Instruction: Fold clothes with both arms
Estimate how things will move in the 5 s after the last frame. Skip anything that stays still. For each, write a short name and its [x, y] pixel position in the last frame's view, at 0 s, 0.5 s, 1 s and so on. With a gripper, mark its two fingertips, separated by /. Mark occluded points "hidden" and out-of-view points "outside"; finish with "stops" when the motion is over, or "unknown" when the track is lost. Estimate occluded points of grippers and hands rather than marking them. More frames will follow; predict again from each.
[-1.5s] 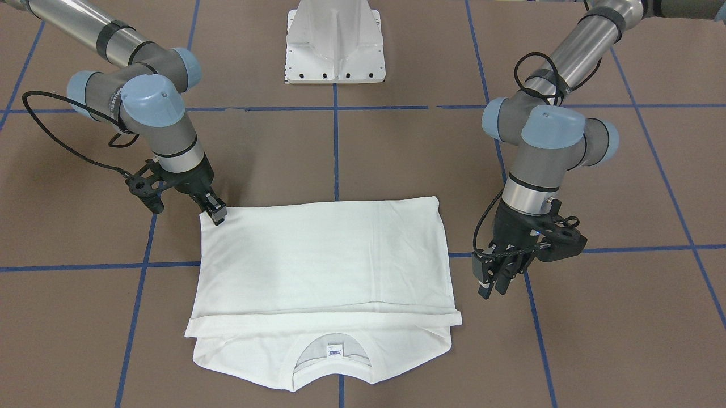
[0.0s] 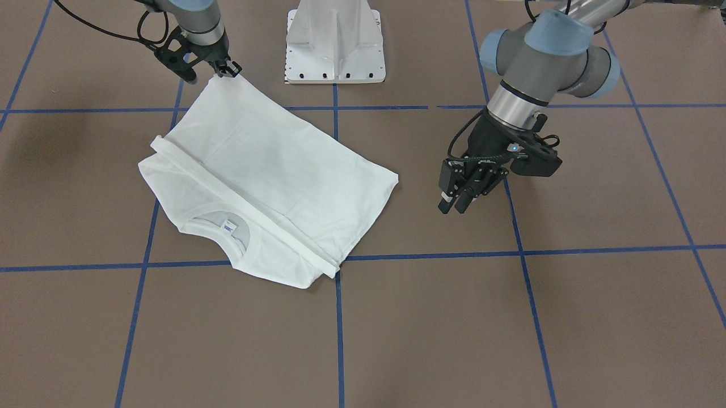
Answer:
white T-shirt: [265, 185] [263, 177] [261, 170] [260, 167] [263, 168] [279, 184] [310, 222] [327, 243] stops
robot's left gripper: [444, 195]/[429, 195] [400, 147]/[382, 150] [387, 138]/[367, 144] [379, 145]/[360, 150] [382, 159]/[367, 164] [395, 193]/[395, 193] [410, 282]/[410, 282] [423, 320]/[414, 322] [437, 262]/[416, 264] [472, 197]/[449, 196] [480, 190]/[456, 189]
robot's right gripper: [222, 59]/[221, 59] [227, 71]/[208, 58] [236, 137]/[204, 116] [234, 167]/[199, 148] [231, 175]/[197, 157] [231, 175]/[196, 156] [232, 174]/[198, 155] [243, 168]/[208, 151] [284, 142]/[245, 136] [295, 137]/[258, 143] [294, 143]/[259, 151]

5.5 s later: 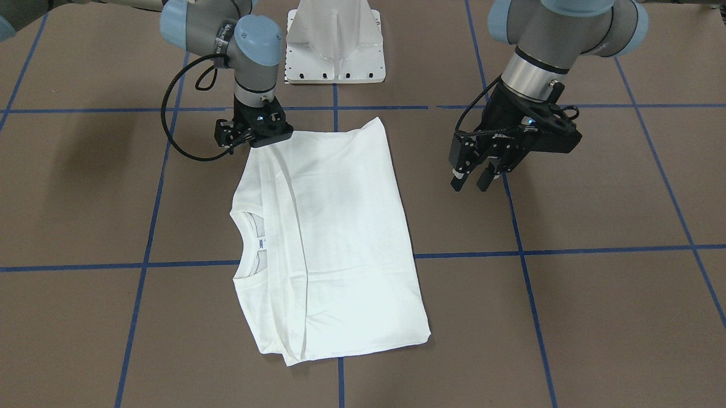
white T-shirt: [327, 243] [327, 243] [327, 243] [327, 243] [327, 243] [327, 243] [327, 243] [326, 237] [324, 232] stops
robot's left gripper: [479, 189]/[456, 188] [478, 186]/[453, 185] [478, 185]/[453, 184] [477, 183]/[452, 182] [477, 181]/[452, 180] [477, 181]/[452, 179] [476, 181]/[451, 179] [459, 171]/[435, 171] [405, 135]/[386, 136] [394, 118]/[378, 122] [391, 108]/[376, 114]
robot's right gripper: [267, 142]/[232, 152] [246, 139]/[209, 146] [279, 145]/[243, 139] [281, 154]/[254, 139] [274, 156]/[253, 137] [271, 155]/[254, 140] [265, 149]/[263, 147] [266, 142]/[265, 141] [269, 129]/[268, 128] stops

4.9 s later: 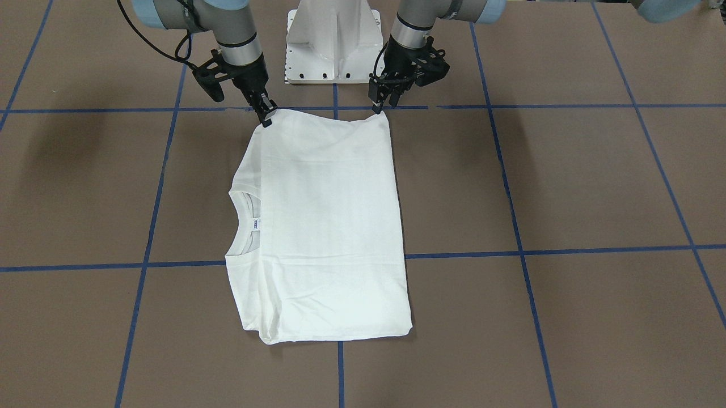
white T-shirt: [321, 228] [321, 228] [321, 228] [320, 224] [314, 209] [309, 195] [305, 183] [303, 189] [300, 211] [297, 225] [300, 234]
robot's left gripper: [391, 107]/[376, 113] [391, 111]/[377, 117] [390, 115]/[376, 121] [388, 120]/[376, 125] [380, 121]/[380, 121] [374, 98]/[373, 98] [366, 62]/[366, 62] [357, 110]/[357, 110] [355, 179]/[355, 179] [364, 229]/[363, 229] [415, 271]/[397, 274]
robot's right gripper: [267, 126]/[266, 125] [267, 125]/[266, 124] [267, 125]/[266, 124] [268, 125]/[266, 124] [269, 124]/[268, 123] [270, 99]/[268, 98] [259, 73]/[258, 72] [244, 116]/[243, 114] [233, 185]/[232, 183] [236, 245]/[234, 243] [212, 319]/[194, 308]

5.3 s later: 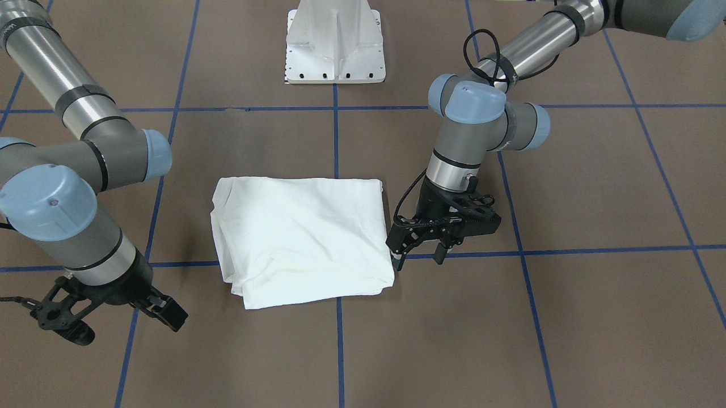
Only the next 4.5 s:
robot's left gripper: [436, 263]/[398, 268] [489, 223]/[448, 214] [600, 174]/[555, 159] [718, 132]/[670, 114] outside/[719, 117] outside outside outside outside outside
robot's right gripper: [178, 325]/[144, 305] [84, 291]/[42, 278] outside outside outside outside outside outside outside outside

